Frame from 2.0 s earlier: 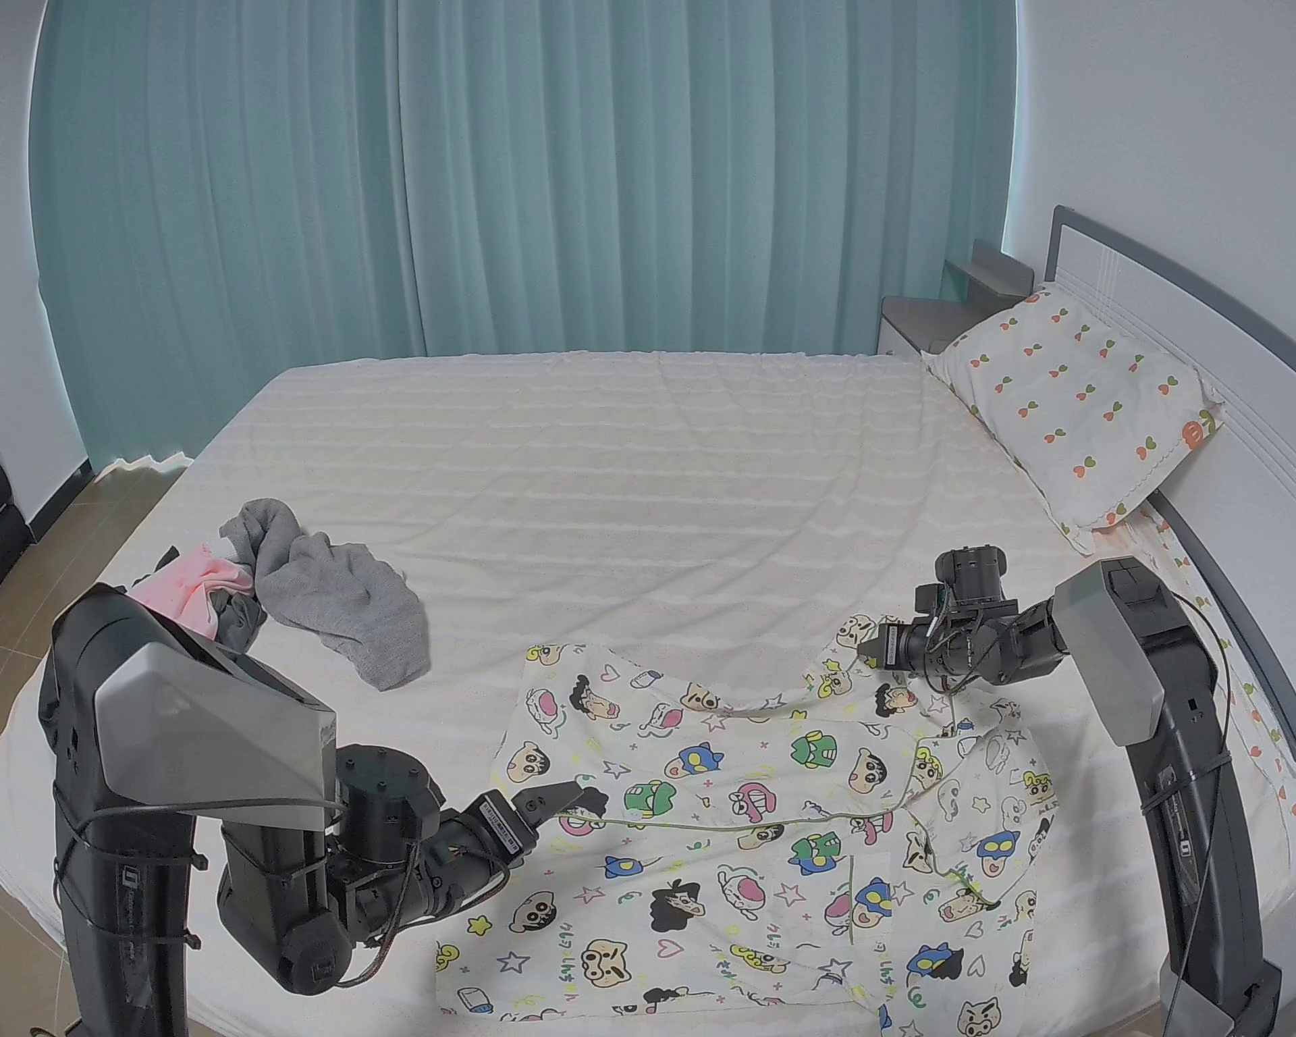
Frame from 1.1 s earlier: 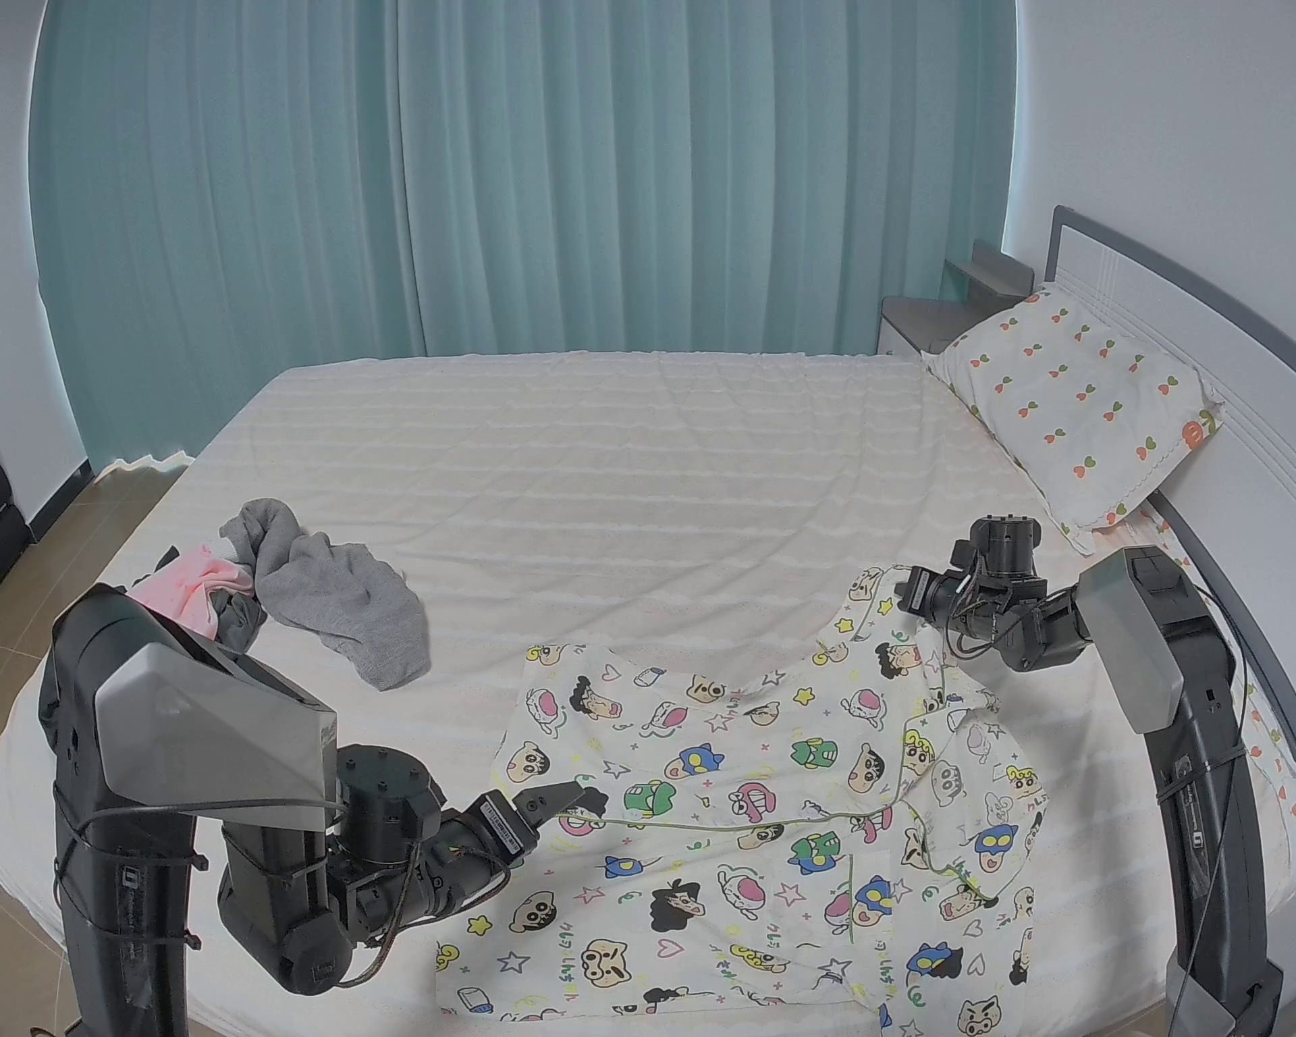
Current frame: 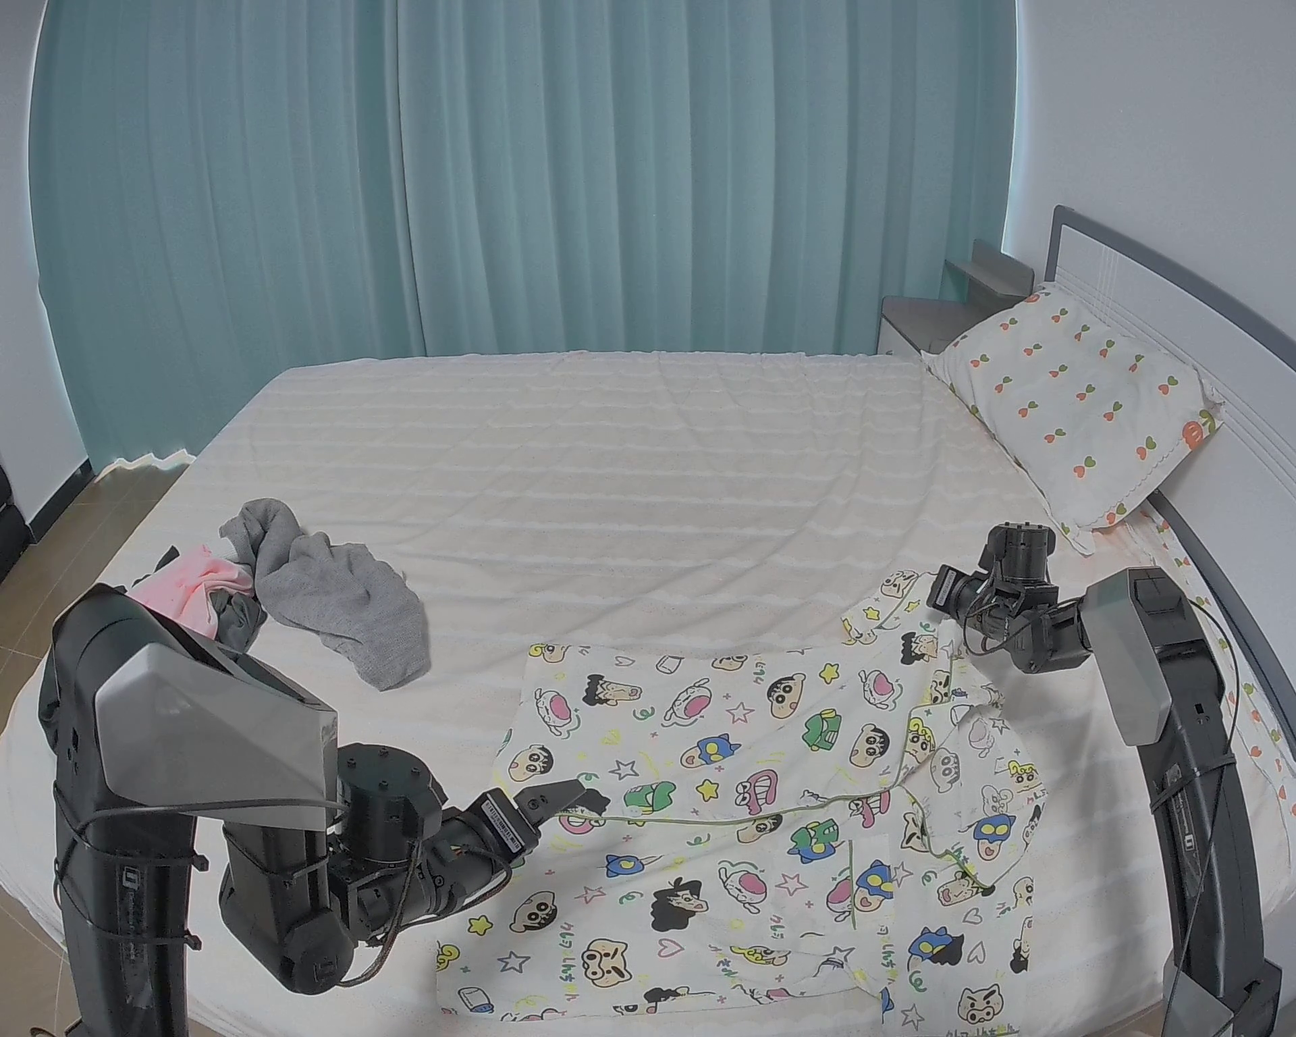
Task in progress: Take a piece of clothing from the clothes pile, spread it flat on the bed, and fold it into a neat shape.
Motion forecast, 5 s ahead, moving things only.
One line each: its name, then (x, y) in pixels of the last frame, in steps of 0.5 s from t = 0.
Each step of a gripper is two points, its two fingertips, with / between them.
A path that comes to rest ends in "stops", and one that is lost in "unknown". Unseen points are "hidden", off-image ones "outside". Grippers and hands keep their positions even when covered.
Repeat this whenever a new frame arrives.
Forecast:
white cartoon-print pajama shirt: (759, 830) (759, 830) (759, 819) (751, 774) (739, 726) stops
robot's left gripper: (516, 837)/(577, 786) (517, 836)/(577, 784) (518, 839)/(578, 787) (524, 849)/(586, 798) (503, 884)/(577, 840) (469, 871)/(547, 825) (459, 876)/(543, 838) (453, 860)/(541, 832) (464, 861)/(547, 843) (505, 852)/(509, 851) (480, 841)/(484, 840)
robot's right gripper: (940, 587)/(942, 588) (928, 579)/(980, 605) (936, 620)/(992, 647) (917, 690)/(976, 706) (900, 801)/(957, 810) (899, 827)/(956, 836) (898, 835)/(955, 845) (897, 839)/(954, 848) (897, 840)/(954, 850) (906, 837)/(964, 848) (940, 838)/(999, 849)

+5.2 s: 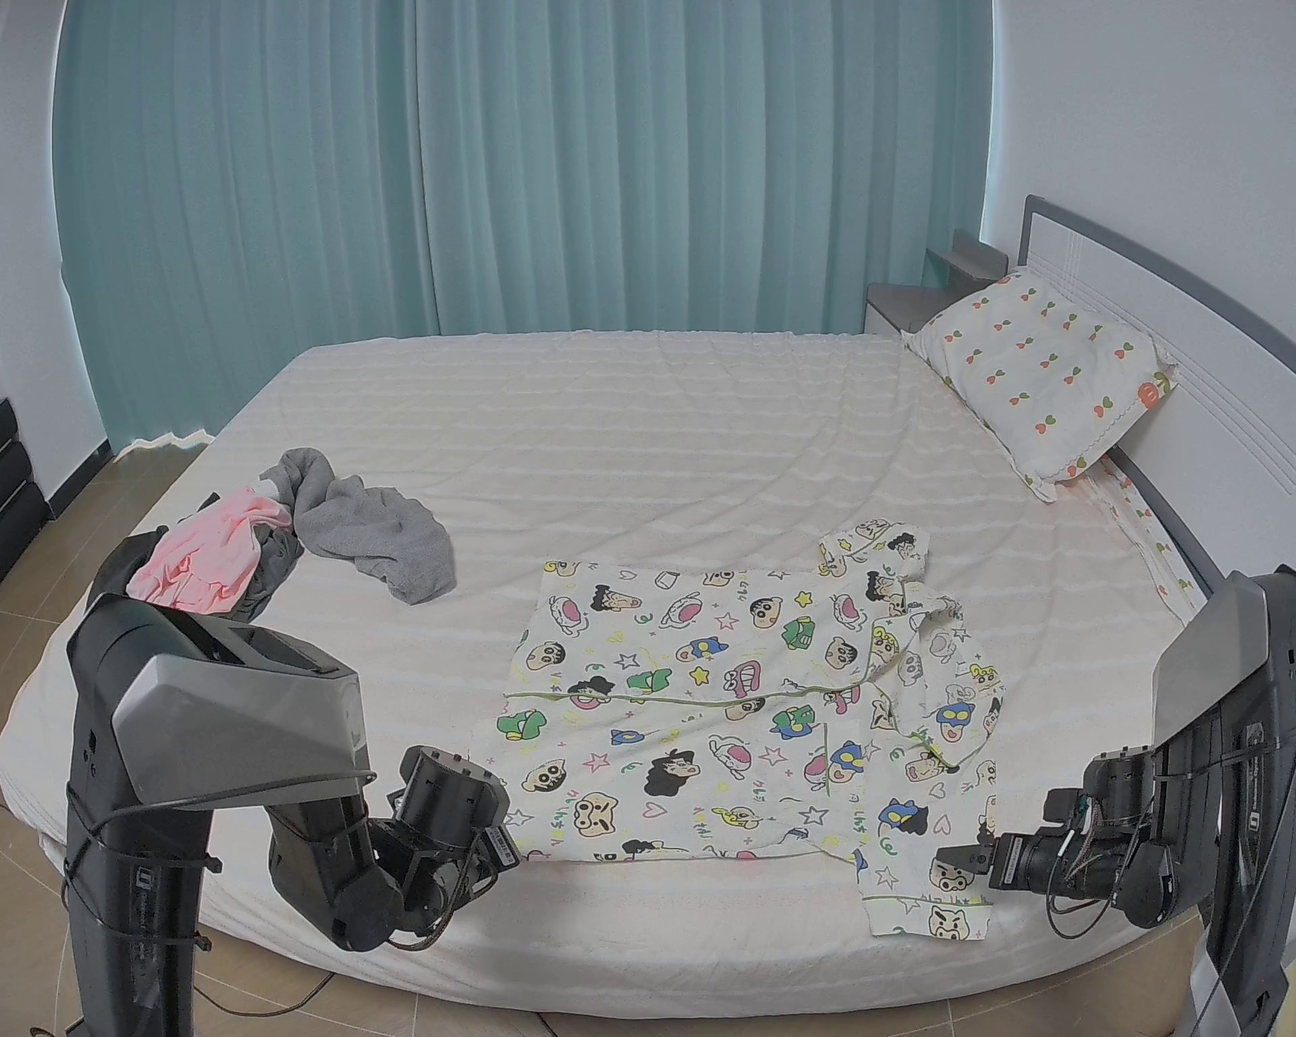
white cartoon-print pajama shirt: (735, 719) (735, 719) (735, 719) (736, 722) (737, 730) (739, 738) (741, 741) (743, 744) (745, 747) (748, 724) (750, 705)
robot's left gripper: (471, 838)/(475, 837) (469, 837)/(473, 835) (473, 840)/(477, 838) (471, 842)/(475, 841) (467, 845)/(471, 843) (457, 864)/(461, 863) (447, 881)/(451, 881) (437, 897)/(442, 897) (461, 836)/(465, 835) (486, 703)/(489, 700) (487, 684)/(490, 682)
robot's right gripper: (942, 858)/(1003, 862) (934, 909)/(1000, 898) (913, 923)/(970, 907) (943, 916)/(946, 915) (956, 937)/(959, 936) (984, 954)/(987, 953) (994, 969)/(997, 968) (1002, 982)/(1005, 981) (994, 873)/(997, 872) (983, 771)/(985, 771) (987, 696)/(989, 696)

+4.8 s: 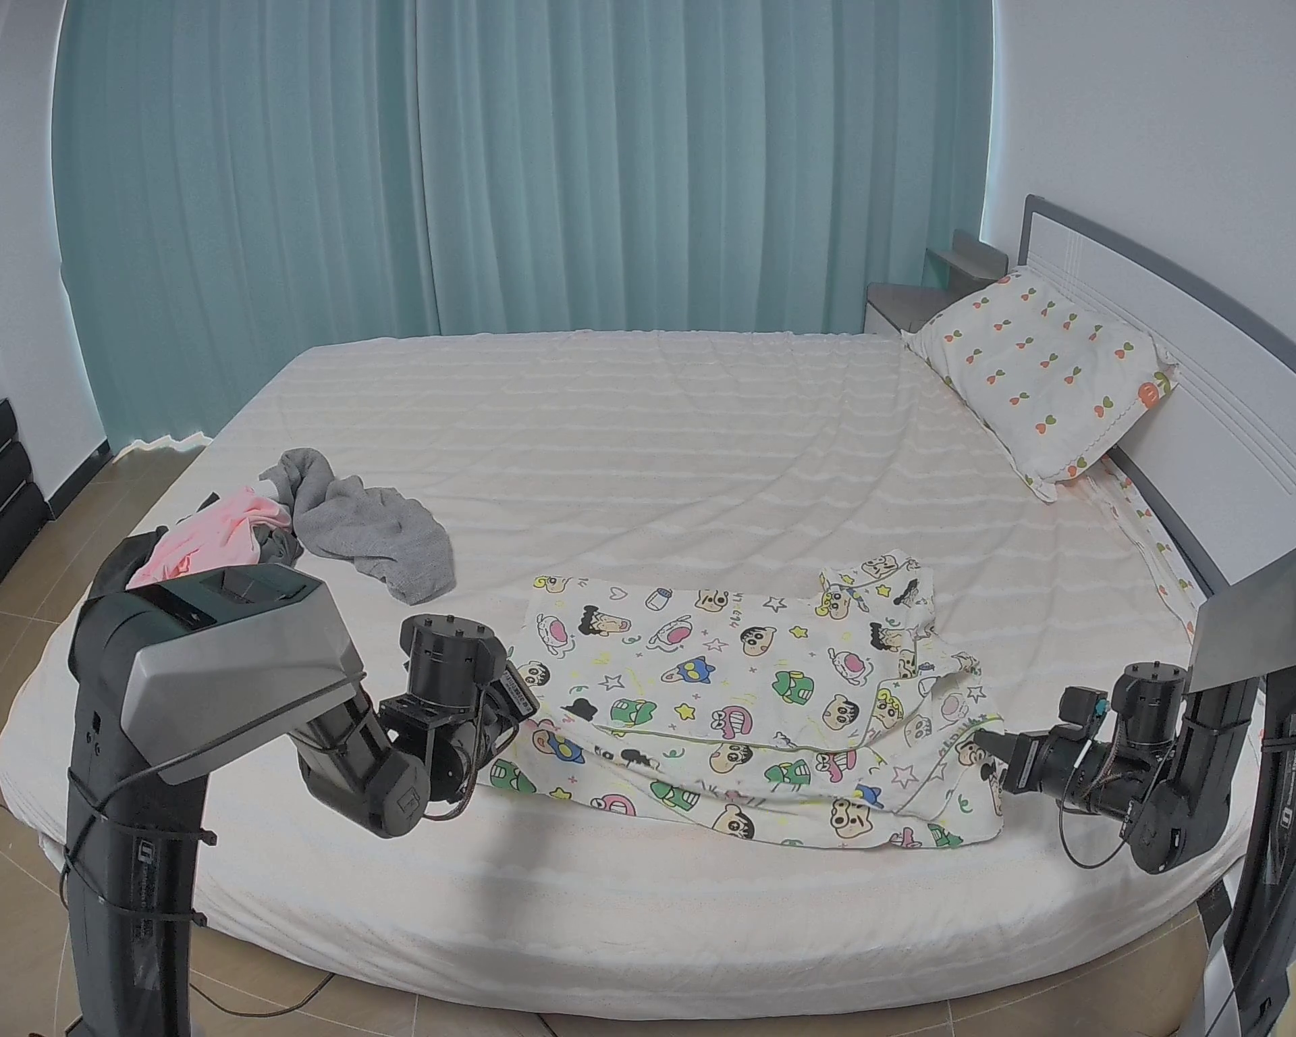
robot's left gripper: (489, 687)/(493, 685) (486, 688)/(489, 686) (464, 694)/(468, 692) (460, 700)/(464, 698) (473, 682)/(476, 680) (500, 676)/(503, 674) (502, 687)/(505, 685) (479, 697)/(536, 664) (450, 692)/(519, 640) (471, 772)/(527, 696) (480, 793)/(535, 720)
robot's right gripper: (979, 728)/(982, 728) (998, 682)/(1001, 682) (1017, 702)/(1019, 702) (1038, 690)/(1040, 690) (1035, 683)/(1037, 683) (1004, 670)/(1006, 670) (986, 677)/(988, 677) (973, 681)/(998, 686) (975, 651)/(1018, 684) (915, 686)/(956, 738) (886, 724)/(932, 773)

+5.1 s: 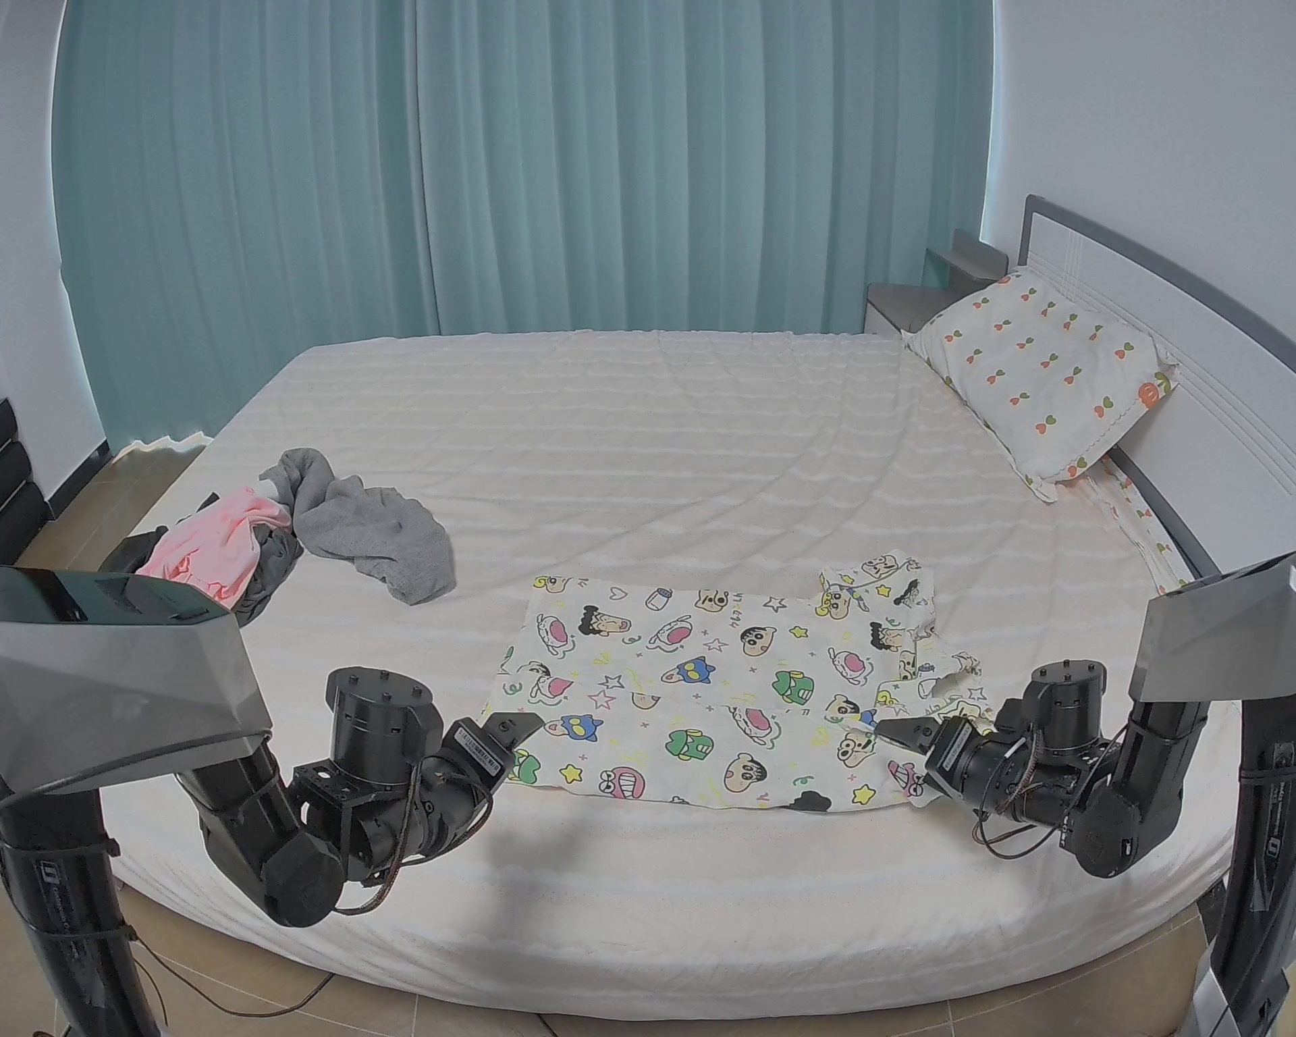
robot's left gripper: (480, 797)/(535, 724) (478, 804)/(535, 732) (478, 808)/(535, 738) (476, 812)/(535, 744) (478, 815)/(537, 747) (479, 816)/(539, 749) (475, 814)/(535, 747) (479, 816)/(540, 750) stops
robot's right gripper: (880, 729)/(927, 778) (926, 765)/(984, 793) (966, 783)/(1020, 802) (953, 786)/(1002, 805) (964, 784)/(994, 798) (999, 774)/(1000, 776) (1028, 767)/(1030, 768) (1032, 799)/(1034, 800) (1021, 770)/(1066, 777) (985, 699)/(1031, 733) (936, 708)/(984, 751)

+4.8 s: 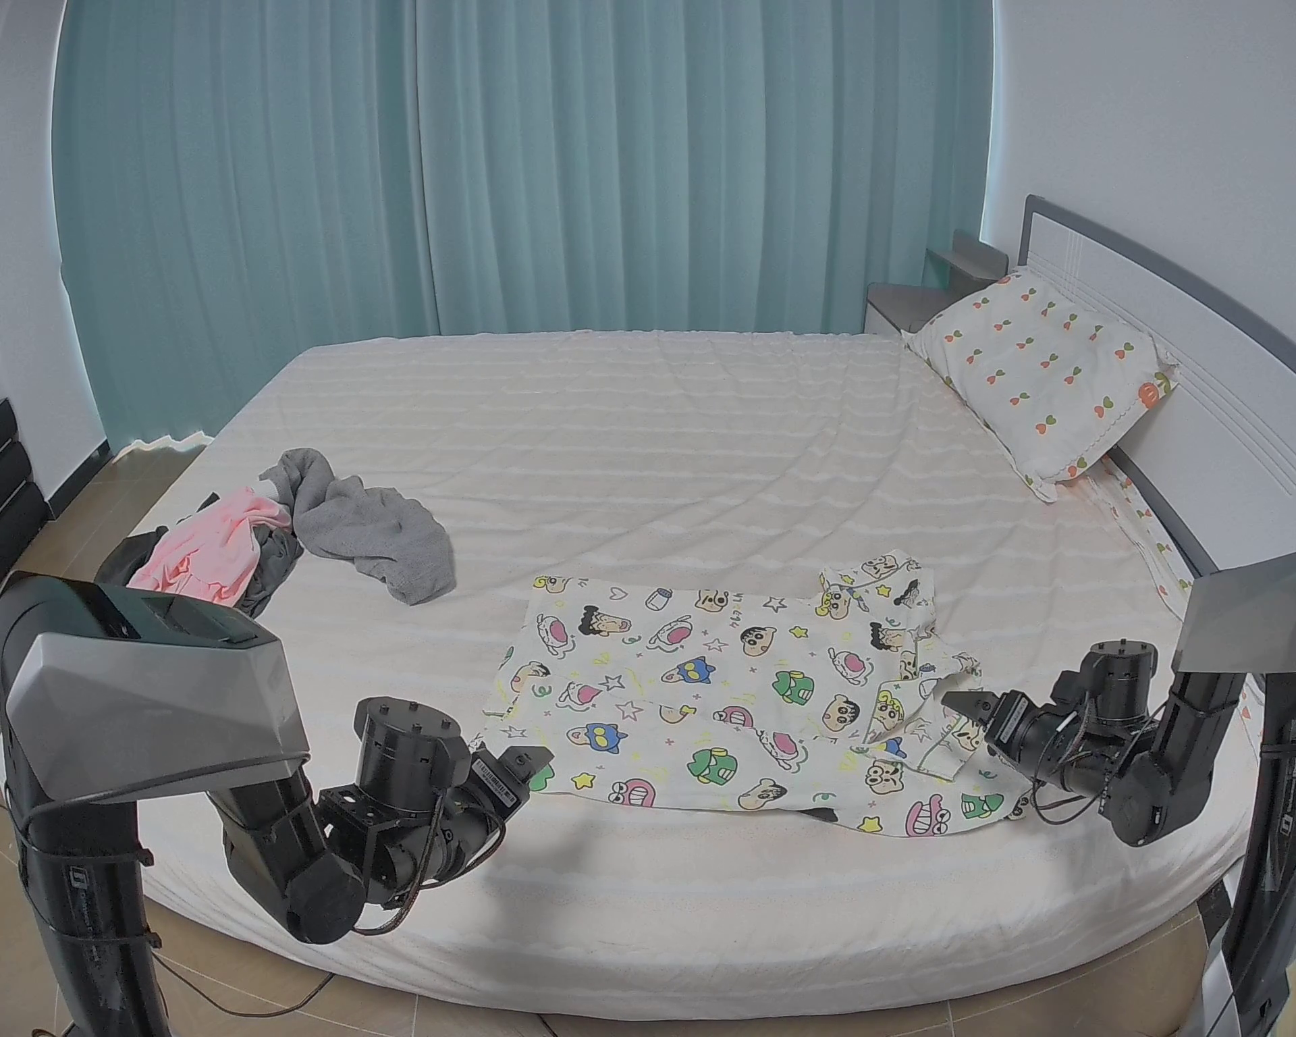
robot's right gripper: (946, 698)/(993, 741) (929, 713)/(976, 755) (933, 734)/(964, 760) (949, 731)/(951, 733) (948, 724)/(950, 726) (937, 736)/(939, 738) (921, 771)/(929, 775) (906, 777)/(977, 802) (956, 795)/(1014, 801) (947, 794)/(998, 794) (972, 803)/(976, 802)

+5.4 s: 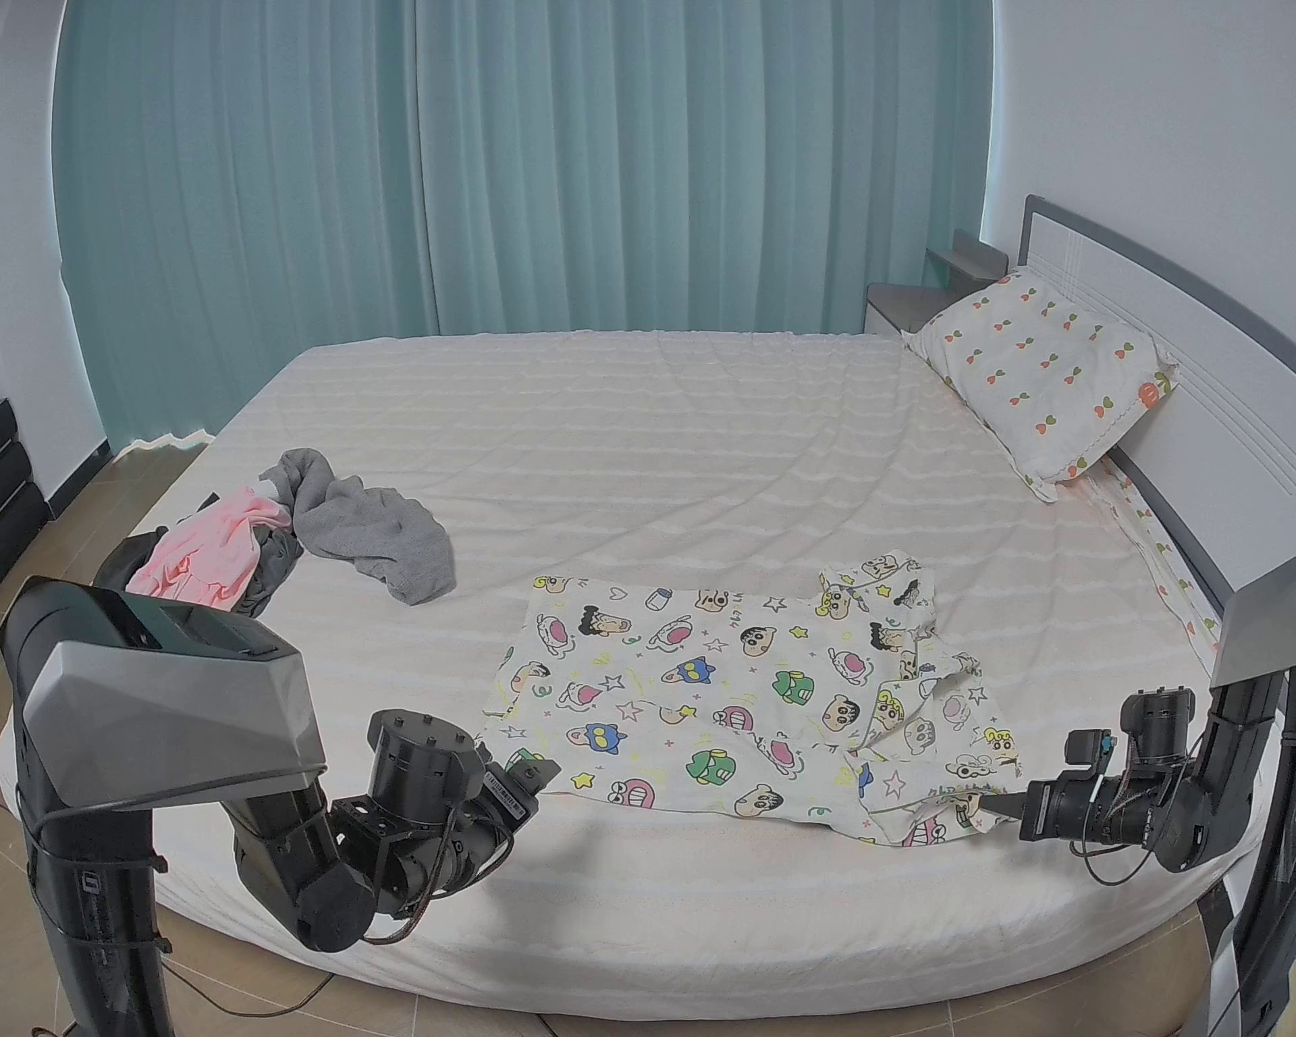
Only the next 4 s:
white cartoon-print pajama shirt: (753, 703) (754, 705) (755, 706) (755, 707) (755, 707) (755, 706) (755, 705) (755, 708) (763, 741)
robot's left gripper: (488, 832)/(552, 769) (488, 832)/(552, 769) (489, 834)/(553, 771) (490, 834)/(555, 772) (491, 837)/(556, 774) (492, 836)/(556, 773) (494, 834)/(559, 771) (512, 824)/(574, 756) (509, 802)/(570, 738)
robot's right gripper: (982, 801)/(985, 801) (984, 812)/(986, 812) (977, 816)/(1018, 824) (983, 767)/(1035, 777) (902, 793)/(961, 805) (891, 768)/(948, 787) (892, 737)/(948, 760) (915, 669)/(959, 709) (919, 677)/(961, 719)

